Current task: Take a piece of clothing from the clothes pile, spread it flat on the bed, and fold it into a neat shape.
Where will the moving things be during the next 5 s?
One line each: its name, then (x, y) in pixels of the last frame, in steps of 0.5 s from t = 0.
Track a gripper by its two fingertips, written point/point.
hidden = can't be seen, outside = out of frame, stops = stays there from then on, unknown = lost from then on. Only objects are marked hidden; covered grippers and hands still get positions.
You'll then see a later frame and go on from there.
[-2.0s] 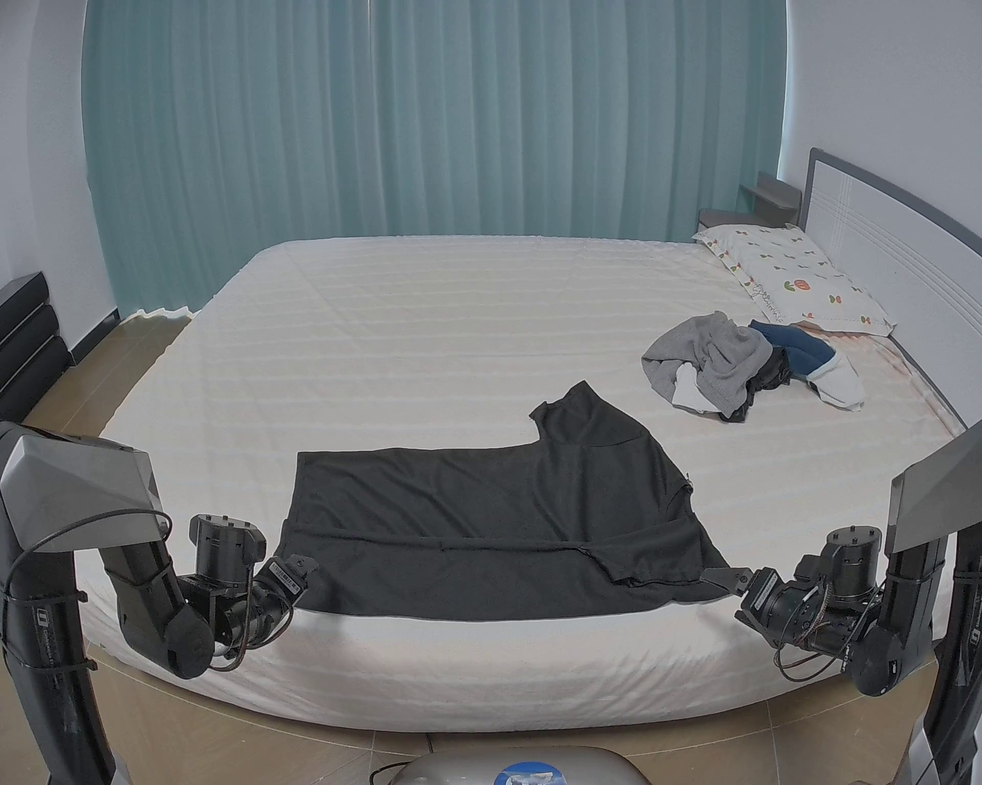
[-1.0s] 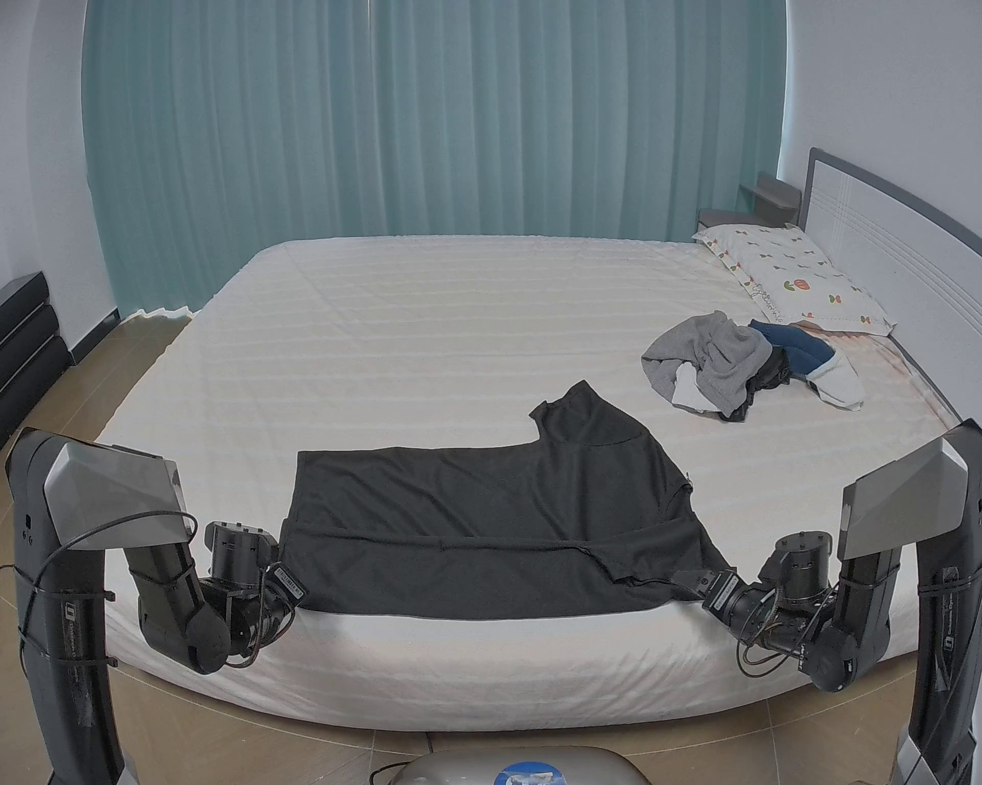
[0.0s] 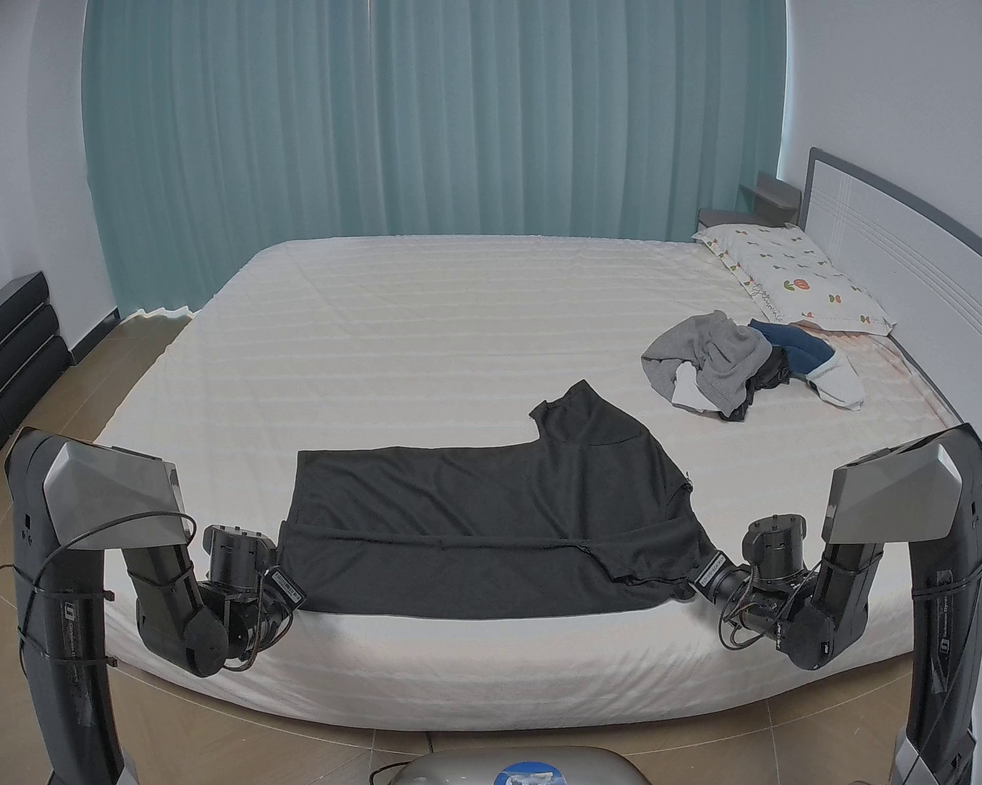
black T-shirt: (508, 521) (507, 526) (507, 530) (506, 534) (506, 534) (504, 552) (504, 573) (513, 580) (523, 583) stops
robot's left gripper: (281, 600)/(283, 598) (263, 591)/(265, 589) (255, 599)/(258, 597) (243, 622)/(278, 591) (223, 601)/(266, 558) (223, 586)/(259, 539) (224, 587)/(261, 540) (226, 585)/(262, 537) (245, 536)/(282, 489) (285, 484)/(324, 444) (290, 507)/(332, 472)
robot's right gripper: (695, 569)/(697, 572) (706, 567)/(709, 569) (708, 585)/(711, 588) (697, 591)/(712, 605) (733, 529)/(769, 571) (733, 518)/(765, 560) (727, 530)/(761, 571) (725, 533)/(759, 573) (721, 537)/(753, 578) (716, 543)/(747, 585) (706, 560)/(738, 599)

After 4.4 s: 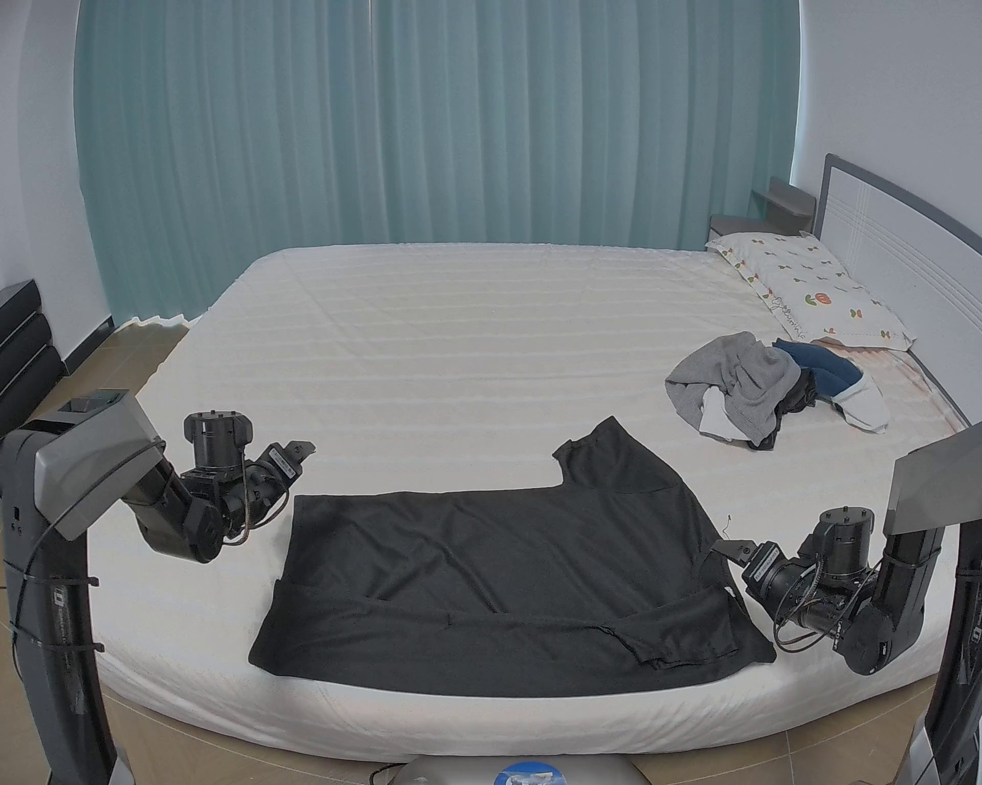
robot's left gripper: (277, 490)/(316, 448) (292, 502)/(333, 467) (291, 509)/(332, 474) (304, 499)/(306, 497) (299, 493)/(301, 491) (299, 498)/(301, 495) (299, 499)/(301, 497) (300, 499)/(302, 497) (299, 498)/(301, 495) (295, 489)/(296, 487) (287, 482)/(289, 479)
robot's right gripper: (718, 541)/(749, 584) (706, 558)/(739, 597) (706, 561)/(738, 600) (713, 551)/(746, 590) (701, 501)/(738, 536) (671, 444)/(712, 474) (650, 438)/(691, 464) (648, 448)/(683, 469) (676, 454)/(678, 456) (691, 442)/(693, 444) (716, 417)/(717, 419)

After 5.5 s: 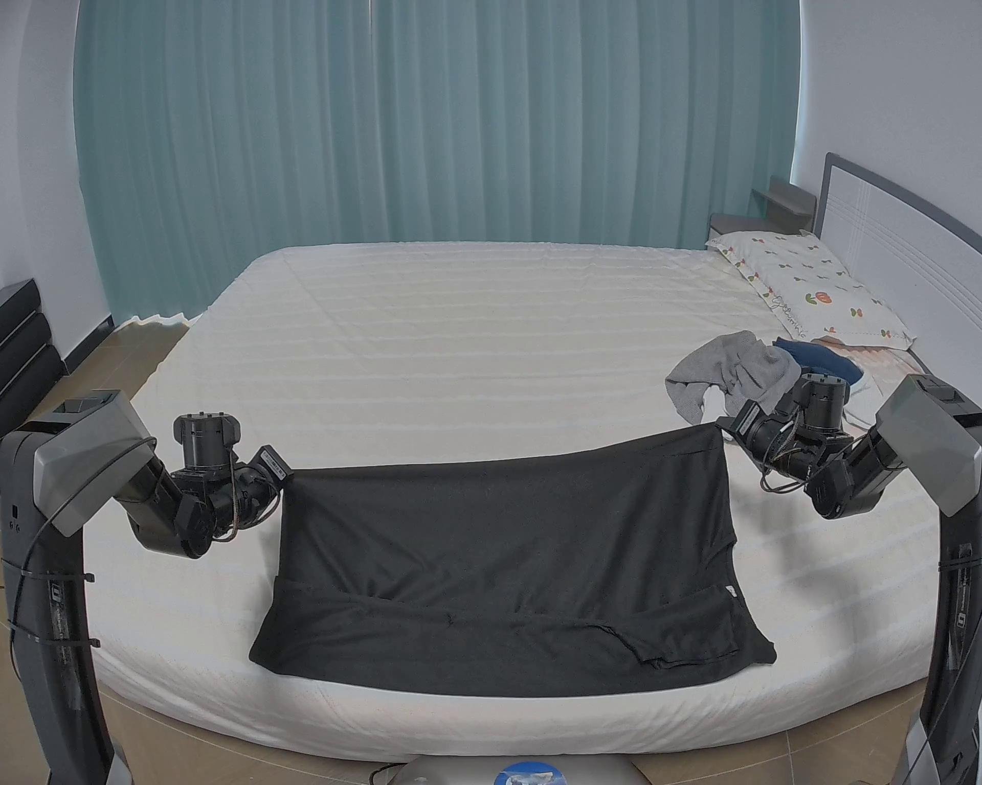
black T-shirt: (520, 566) (517, 567) (514, 590) (514, 607) stops
robot's left gripper: (283, 476)/(285, 474) (279, 474)/(281, 472) (273, 493)/(275, 492) (270, 549)/(273, 548) (273, 584)/(276, 583) (250, 597)/(303, 577) (252, 562)/(290, 519) (264, 523)/(304, 484) (276, 549)/(316, 519) (285, 525)/(287, 523) (284, 529)/(286, 527)
robot's right gripper: (724, 417)/(725, 419) (728, 429)/(730, 431) (742, 474)/(744, 476) (740, 537)/(742, 538) (737, 570)/(739, 571) (722, 549)/(757, 574) (734, 511)/(760, 553) (728, 507)/(754, 550) (725, 515)/(751, 557) (720, 515)/(747, 557) (702, 509)/(732, 549)

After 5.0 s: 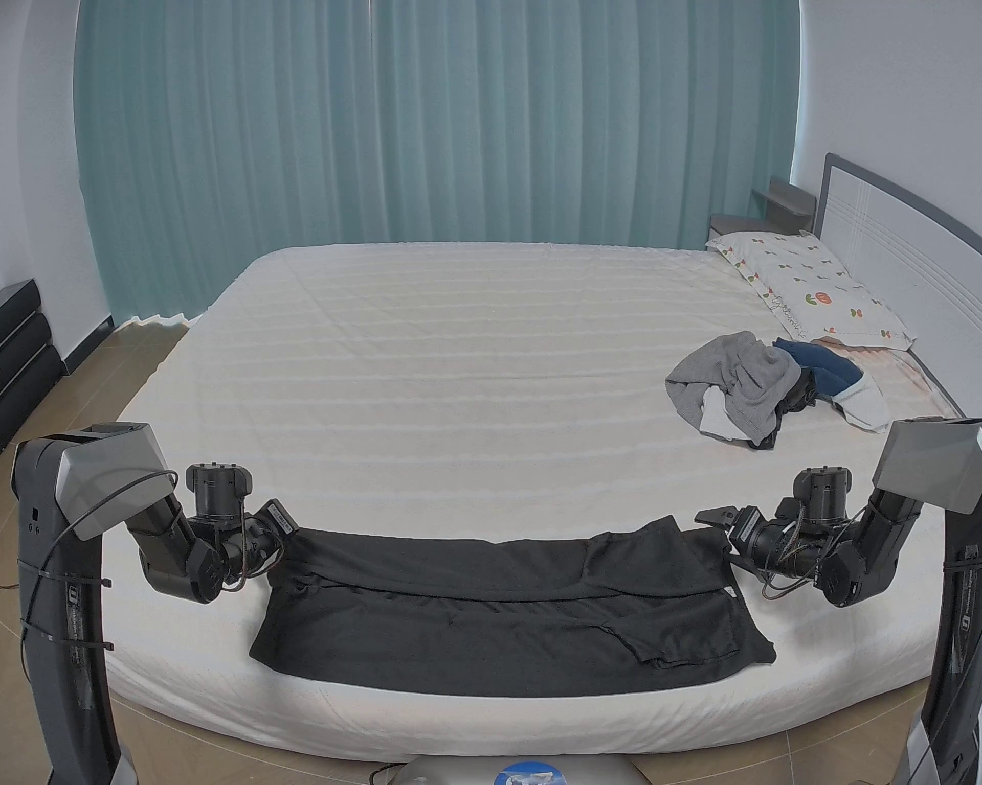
robot's left gripper: (284, 529)/(286, 527) (284, 529)/(286, 527) (284, 531)/(287, 528) (283, 537)/(289, 532) (262, 551)/(301, 513) (270, 560)/(308, 523) (307, 585)/(356, 555) (291, 580)/(342, 551) (272, 584)/(322, 553) (259, 555)/(302, 516) (260, 552)/(303, 512)
robot's right gripper: (702, 509)/(732, 549) (697, 503)/(727, 541) (725, 516)/(727, 518) (728, 512)/(732, 517) (726, 492)/(751, 534) (728, 500)/(753, 543) (724, 502)/(749, 545) (719, 503)/(745, 546) (711, 509)/(739, 552) (686, 497)/(720, 536) (682, 535)/(700, 550)

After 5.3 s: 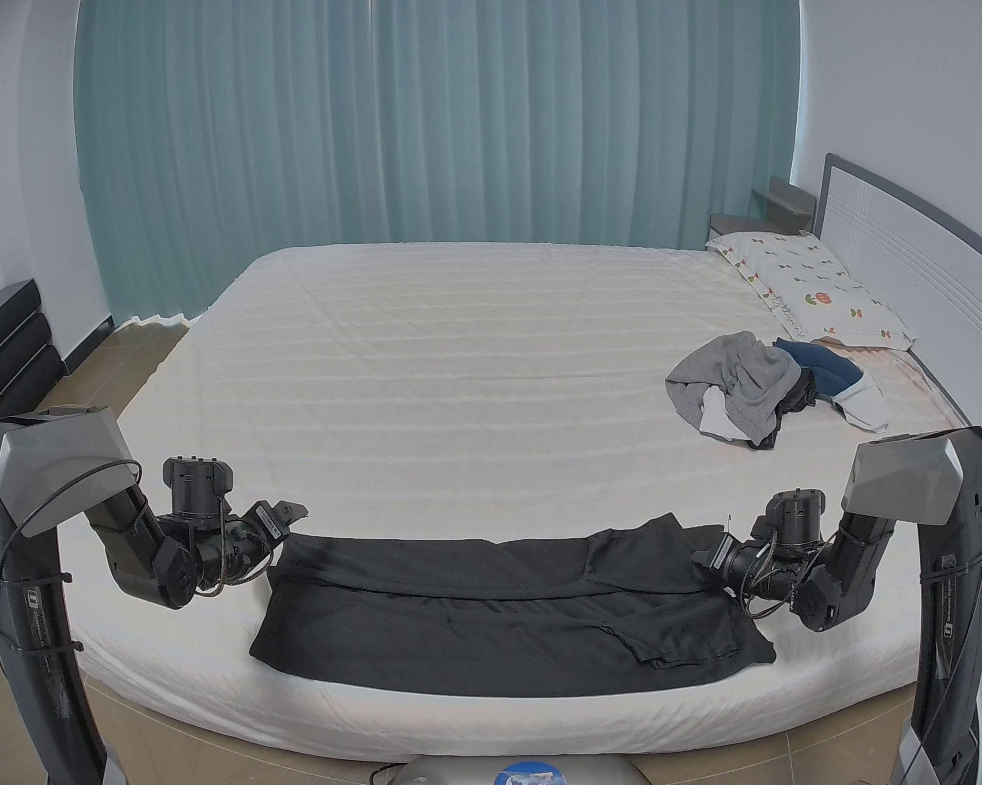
robot's left gripper: (260, 554)/(303, 514) (259, 558)/(302, 519) (262, 569)/(307, 534) (291, 559)/(305, 549) (287, 535)/(290, 532) (284, 522)/(286, 520) (286, 543)/(288, 541) (276, 565)/(317, 526) (278, 551)/(322, 524) (290, 561)/(332, 543) (296, 548)/(299, 547)
robot's right gripper: (699, 552)/(701, 554) (720, 558)/(722, 559) (717, 562)/(719, 564) (715, 562)/(717, 564) (720, 525)/(722, 527) (728, 509)/(729, 511) (728, 519)/(729, 521) stops

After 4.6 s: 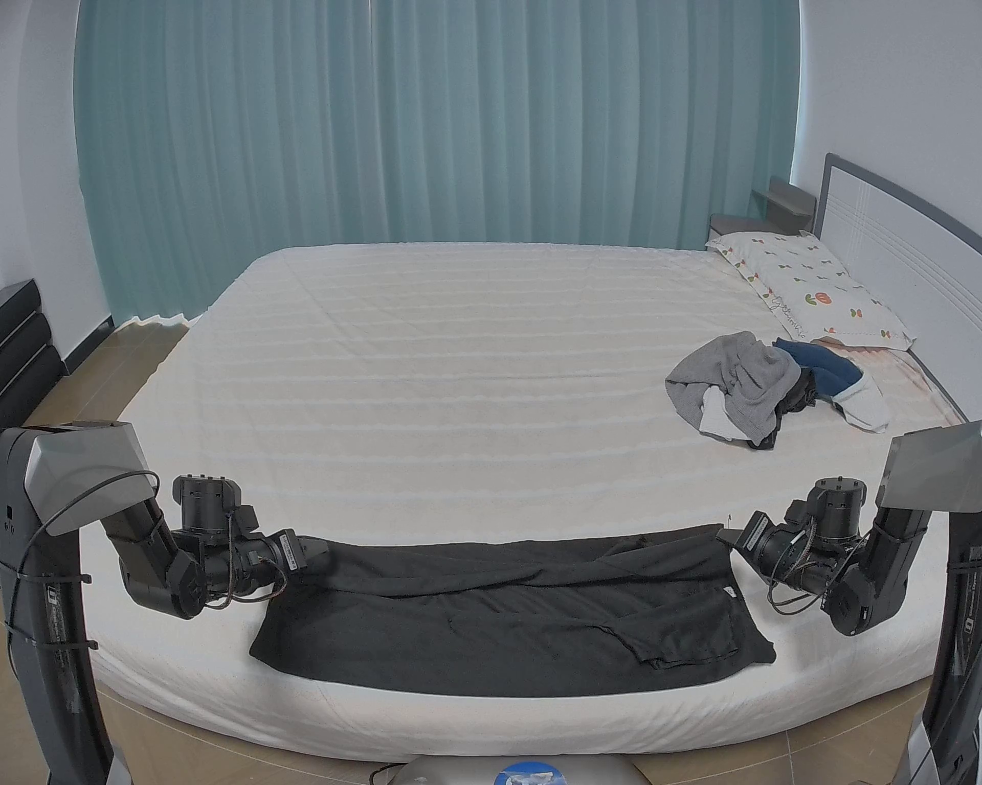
robot's left gripper: (298, 558)/(317, 550) (294, 538)/(296, 536) (282, 479)/(283, 476) (280, 520)/(282, 517) (273, 563)/(276, 561) (263, 585)/(290, 574) (244, 565)/(286, 528) (268, 553)/(311, 515) (282, 538)/(284, 535) (279, 537)/(282, 535) (265, 556)/(299, 523)
robot's right gripper: (723, 527)/(724, 529) (725, 515)/(727, 517) (734, 472)/(735, 474) (731, 523)/(733, 525) (734, 565)/(736, 566) (727, 584)/(735, 586) (727, 528)/(763, 554) (727, 512)/(758, 546) (703, 514)/(735, 546) (721, 524)/(722, 526) (715, 508)/(736, 531)

